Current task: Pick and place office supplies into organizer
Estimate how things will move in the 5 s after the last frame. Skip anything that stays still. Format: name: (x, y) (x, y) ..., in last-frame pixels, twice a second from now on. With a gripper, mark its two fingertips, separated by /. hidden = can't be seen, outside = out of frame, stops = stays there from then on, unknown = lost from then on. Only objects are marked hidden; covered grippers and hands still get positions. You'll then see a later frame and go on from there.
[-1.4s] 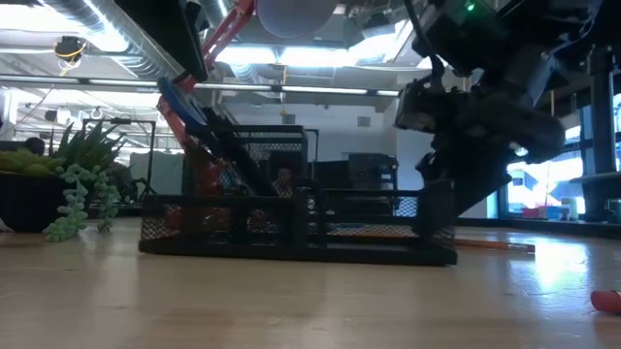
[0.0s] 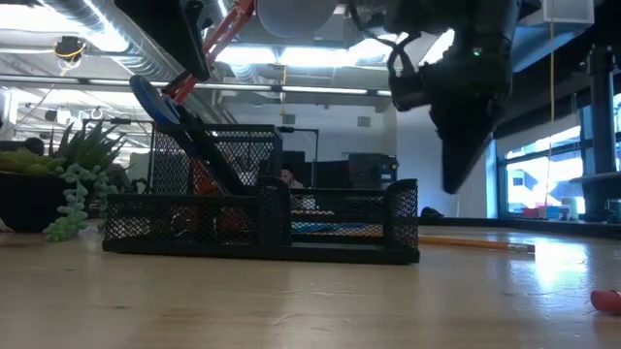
robot's right gripper: (448, 190)/(450, 193) (487, 224)/(487, 225) (518, 255)/(515, 251) (536, 266)/(531, 260) (534, 268)/(530, 261) (520, 270)/(521, 258) (506, 272)/(512, 262) (499, 270)/(507, 265) (495, 268)/(503, 264) (482, 261)/(490, 262) (483, 264)/(489, 262)

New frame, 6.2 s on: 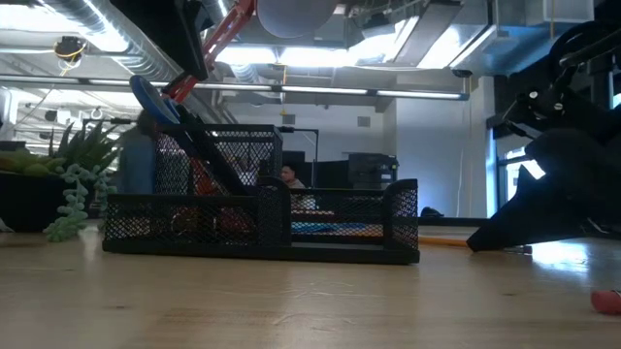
orange pencil: (433, 240) (433, 240) (433, 240) (433, 240) (433, 240) (433, 240) (433, 240) (447, 241) (438, 166) (438, 114) (419, 102)
robot's left gripper: (205, 79)/(196, 74) (205, 79)/(196, 74) (205, 79)/(196, 74) (205, 79)/(196, 74) (205, 79)/(196, 74) (205, 79)/(196, 74) (205, 79)/(196, 74) (205, 79)/(196, 74) (206, 78)/(197, 74) (200, 79)/(191, 73) (262, 50)/(253, 42)
robot's right gripper: (487, 267)/(493, 262) (486, 266)/(493, 262) (481, 269)/(487, 261) (478, 265)/(484, 259) (478, 265)/(483, 260) (478, 264)/(482, 259) (478, 261)/(479, 260) (486, 254)/(486, 253) (472, 163)/(471, 163) (474, 96)/(473, 97) (449, 78)/(448, 78)

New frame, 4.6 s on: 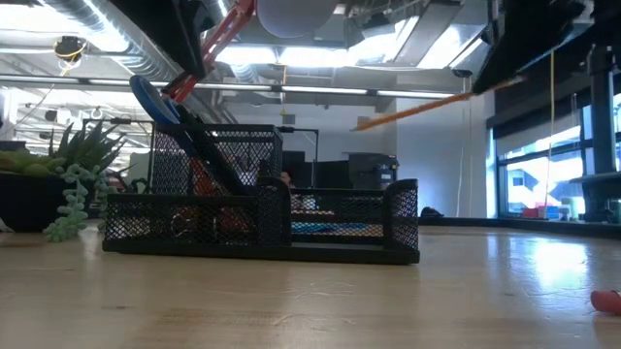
orange pencil: (438, 104) (415, 101) (392, 99) (376, 95) (369, 87) (368, 63) (366, 39) (347, 16) (271, 3) (246, 6) (238, 9)
robot's left gripper: (203, 77)/(193, 71) (276, 68)/(268, 63) (327, 113)/(323, 117) (332, 76)/(332, 78) (331, 108)/(333, 112) (333, 111)/(333, 111) (326, 116)/(326, 116) (312, 28)/(312, 27) outside outside outside
robot's right gripper: (475, 91)/(474, 92) (441, 77)/(440, 78) (419, 78)/(418, 78) (411, 84)/(411, 84) (407, 80)/(406, 81) (406, 79)/(405, 80) (408, 76)/(403, 78) outside/(422, 5) outside/(404, 10) outside outside

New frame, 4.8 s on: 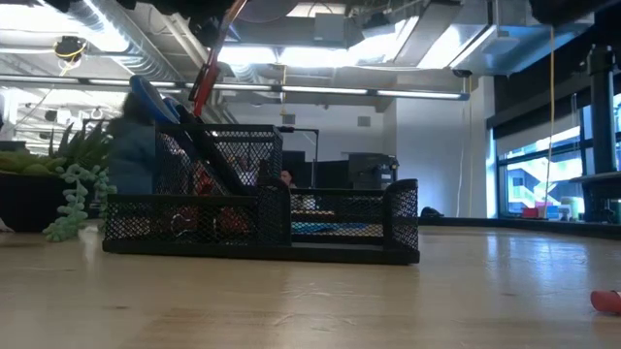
orange pencil: (239, 8) (237, 10) (236, 10) (238, 9) (237, 7) (244, 8) (248, 10) (255, 17) (265, 32) (275, 47) (273, 76)
robot's left gripper: outside outside outside (248, 5)/outside (221, 24)/(208, 8) (218, 70)/(210, 62) (195, 69)/(186, 63) (177, 89)/(168, 84) (176, 79)/(168, 73) stops
robot's right gripper: outside outside outside outside outside outside outside outside (278, 18)/(278, 20) outside outside

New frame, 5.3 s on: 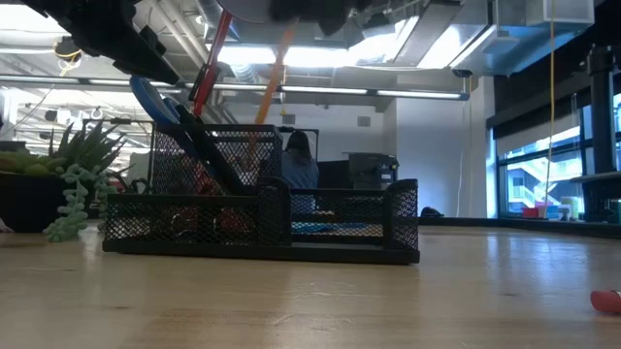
orange pencil: (272, 91) (273, 120) stops
robot's right gripper: (273, 12)/(272, 15) (266, 55)/(266, 57) (264, 65)/(263, 68) (259, 63)/(257, 67) (259, 62)/(255, 70) outside/(272, 22) outside outside/(465, 20) outside outside outside

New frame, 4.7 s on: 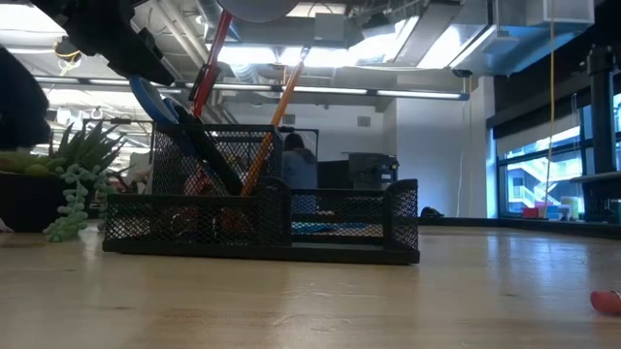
robot's left gripper: (172, 81)/(163, 73) (172, 81)/(163, 73) (172, 81)/(163, 73) (172, 81)/(163, 73) (172, 81)/(163, 73) (172, 81)/(164, 73) (173, 81)/(165, 73) (176, 75)/(168, 66) outside outside outside
robot's right gripper: outside outside outside outside outside outside outside (570, 21)/(570, 21) outside outside outside

